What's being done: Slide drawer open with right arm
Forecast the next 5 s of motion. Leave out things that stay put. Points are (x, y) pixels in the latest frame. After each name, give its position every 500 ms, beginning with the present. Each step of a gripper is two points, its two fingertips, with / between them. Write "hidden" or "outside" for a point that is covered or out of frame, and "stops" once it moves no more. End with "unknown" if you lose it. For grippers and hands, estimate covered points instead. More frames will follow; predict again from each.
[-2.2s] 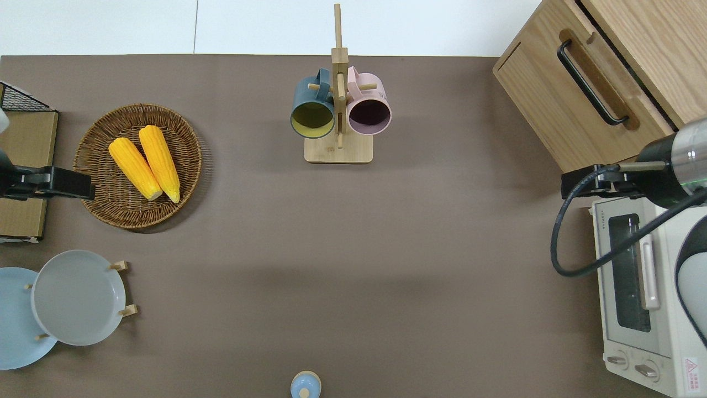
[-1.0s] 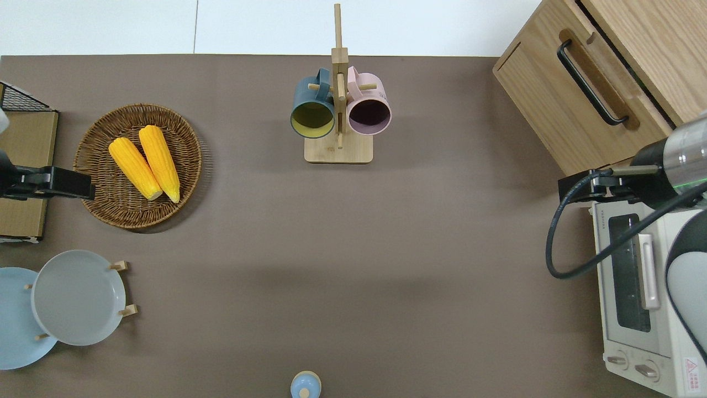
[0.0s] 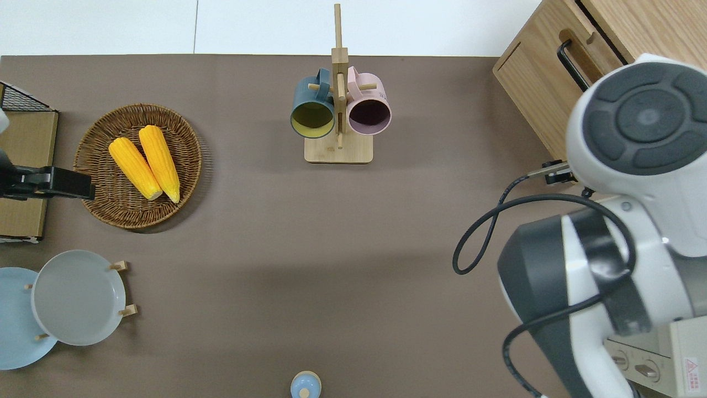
wooden drawer with black handle: (656, 53) (656, 53) (656, 53) (656, 53) (656, 53) (656, 53) (656, 53) (653, 55) (638, 63) (615, 76) (594, 88)
small green carton: hidden hidden hidden hidden hidden hidden hidden (641, 76) (626, 84) (603, 97) (581, 110)
right gripper: (544, 167)/(547, 181) (635, 98)/(639, 111) (616, 86)/(619, 97) (599, 78)/(597, 86) (590, 73)/(585, 81) (598, 71)/(590, 79) (593, 77)/(587, 83) (587, 82)/(582, 87) (569, 92)/(565, 97) (543, 107)/(539, 112) (518, 121)/(515, 126)

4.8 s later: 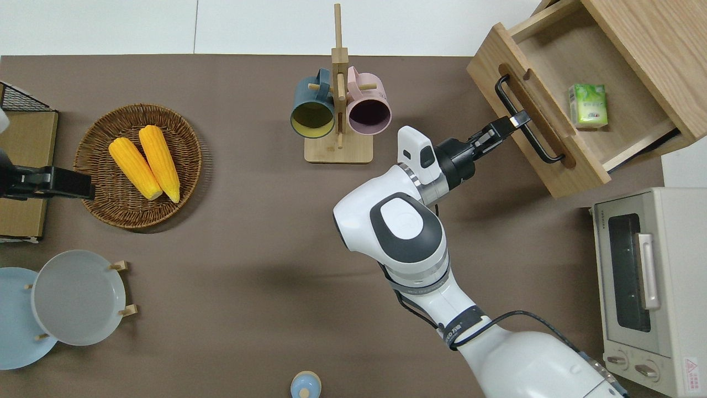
wooden drawer with black handle: (601, 84) (583, 95) (567, 104) (554, 112) (548, 115) stops
small green carton: (588, 106) (570, 117) (552, 127) (540, 136) (534, 140) stops
right gripper: (526, 116)/(523, 122) (506, 128)/(504, 133) (486, 140)/(485, 146) (471, 151)/(470, 156) (464, 154)/(463, 160) (466, 150)/(463, 158) (465, 146)/(461, 154) (440, 167)/(437, 173) (466, 183)/(468, 193) (514, 193)/(515, 209) (458, 198)/(459, 215)

